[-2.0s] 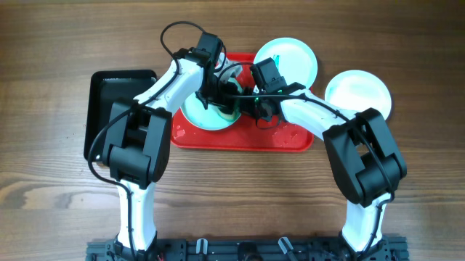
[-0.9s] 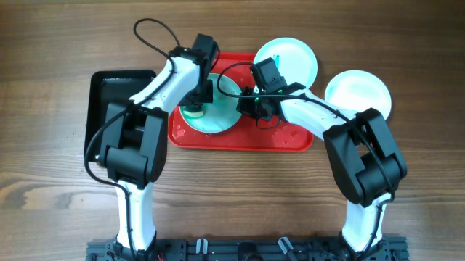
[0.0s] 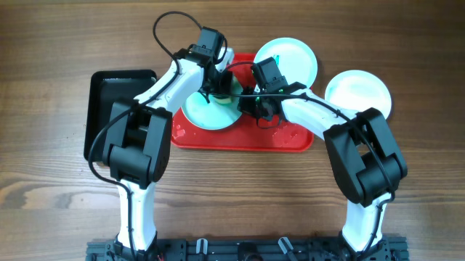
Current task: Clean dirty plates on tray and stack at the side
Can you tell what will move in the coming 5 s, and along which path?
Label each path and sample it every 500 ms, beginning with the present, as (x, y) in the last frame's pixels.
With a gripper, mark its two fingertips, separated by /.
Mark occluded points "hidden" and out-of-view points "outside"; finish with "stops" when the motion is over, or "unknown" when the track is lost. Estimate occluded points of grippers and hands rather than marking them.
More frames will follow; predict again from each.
light blue plate: (212, 102) (211, 104) (210, 102) (230, 104) (232, 80) (232, 80) (232, 95) (220, 113) (213, 117) (215, 109) (214, 106)
yellow-green sponge: (224, 96) (195, 106) (217, 117) (185, 65) (185, 66) (184, 67) (184, 67) (188, 70) (199, 82) (212, 106) (216, 103)
robot's left gripper: (224, 89)/(224, 89) (194, 103)/(194, 103) (218, 110)/(218, 110) (185, 63)/(185, 63) (184, 64)/(184, 64) (183, 65)/(183, 65) (183, 65)/(183, 65) (183, 67)/(184, 67) (199, 74)/(199, 74) (214, 101)/(214, 101) (218, 99)/(218, 99)
robot's right gripper: (241, 108)/(242, 108) (241, 108)/(241, 108) (240, 108)/(240, 108) (264, 102)/(265, 102) (265, 75)/(266, 75) (259, 65)/(260, 65) (252, 86)/(252, 86) (257, 99)/(257, 99) (243, 114)/(243, 114) (245, 110)/(246, 110) (245, 110)/(246, 110)

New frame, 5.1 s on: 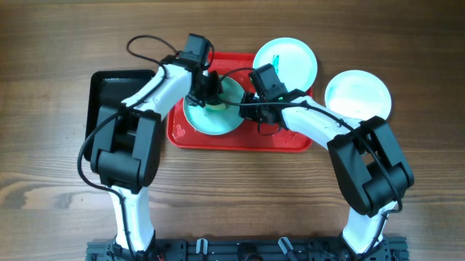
yellow-green sponge: (216, 102) (211, 97) (215, 111) (210, 126) (215, 109) (206, 108) (198, 115) (187, 107) (181, 98) stops
robot's left gripper: (214, 97)/(214, 97) (212, 94)/(212, 94) (217, 110)/(217, 110) (213, 129)/(213, 129) (217, 101)/(217, 101) (199, 106)/(199, 106) (191, 112)/(191, 112) (178, 92)/(179, 92) (173, 87)/(173, 87) stops
robot's right gripper: (244, 111)/(244, 111) (244, 111)/(244, 111) (244, 112)/(244, 112) (243, 113)/(243, 113) (247, 108)/(247, 108) (240, 112)/(240, 112) (238, 113)/(238, 113) (239, 113)/(239, 113) (237, 113)/(243, 115) (238, 110)/(239, 111) (254, 100)/(255, 100)

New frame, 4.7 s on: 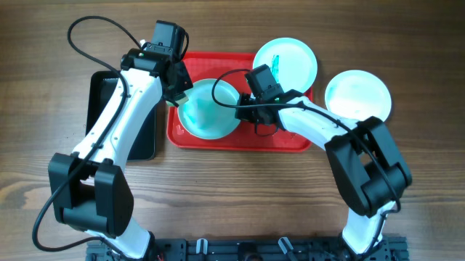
light blue plate: (209, 109) (226, 96) (242, 82) (251, 80) (250, 82) (249, 93) (257, 94) (271, 94) (296, 93) (325, 95) (350, 100)
robot's right gripper: (242, 112)/(242, 112) (259, 91)/(260, 91) (260, 75)/(260, 75) (263, 74)/(264, 74) (262, 77)/(262, 77) (269, 90)/(269, 90) (291, 89)/(291, 89) (306, 91)/(306, 91) (333, 96)/(333, 96) (366, 102)/(366, 102) (394, 120)/(394, 120)

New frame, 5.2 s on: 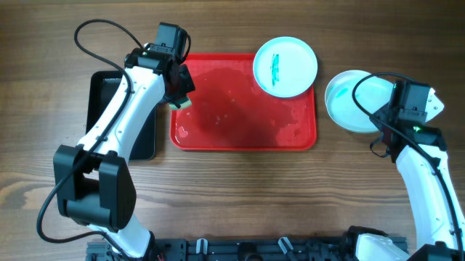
light blue plate with green smear: (286, 67) (286, 67) (286, 67) (286, 67) (286, 67) (277, 78) (263, 96) (250, 109) (243, 109) (243, 109) (239, 104)
robot's right gripper: (396, 120)/(396, 120) (388, 112)/(388, 113) (381, 117)/(381, 117) (376, 107)/(396, 124) (316, 71)/(332, 79) (293, 91)/(302, 97) (295, 99)/(296, 99) (263, 109)/(278, 111) (262, 81)/(272, 76) (264, 94)/(268, 91) (268, 101)/(268, 101)

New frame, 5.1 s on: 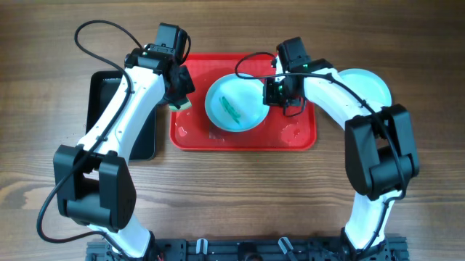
light blue plate with green smear: (238, 103) (228, 102) (225, 99) (222, 97) (219, 104) (218, 106) (218, 104) (214, 113) (215, 117) (218, 107) (217, 108)
yellow-green sponge: (179, 104) (180, 104) (184, 103) (189, 102) (197, 110) (217, 113) (222, 103) (212, 111) (217, 131) (225, 113) (212, 110)
robot's left gripper: (176, 93)/(176, 93) (176, 93)/(176, 93) (177, 92)/(177, 92) (182, 90)/(182, 90) (198, 98)/(198, 98) (213, 106)/(213, 106) (219, 96)/(219, 96) (206, 107)/(206, 107) (221, 130)/(221, 130) (224, 105)/(224, 105) (206, 106)/(206, 106)
robot's right gripper: (266, 101)/(266, 101) (247, 93)/(261, 97) (253, 91)/(259, 92) (251, 102)/(252, 102) (247, 111)/(247, 111) stops

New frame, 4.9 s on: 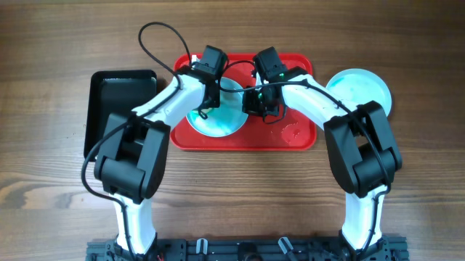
light blue plate with green smear: (217, 107) (217, 110) (216, 110) (215, 116) (216, 109) (216, 113) (217, 113) (220, 109) (227, 103) (250, 84) (269, 70)
yellow-green sponge: (207, 108) (234, 120) (215, 109) (223, 125) (212, 107) (221, 122) (216, 118) (202, 103) (192, 91) stops
robot's left gripper: (200, 102)/(200, 102) (237, 118)/(237, 118) (197, 104)/(197, 104) (236, 119)/(236, 119) (194, 102)/(194, 102) (221, 131)/(221, 131) (228, 95)/(228, 95) (201, 84)/(201, 84) (192, 83)/(192, 83) stops
robot's right gripper: (246, 111)/(246, 111) (246, 112)/(246, 112) (243, 112)/(243, 112) (244, 112)/(245, 112) (244, 111)/(244, 111) (244, 113)/(245, 113) (242, 109)/(244, 109) (235, 106)/(245, 108) (264, 97)/(264, 97) (296, 68)/(297, 68) (288, 67)/(288, 67)

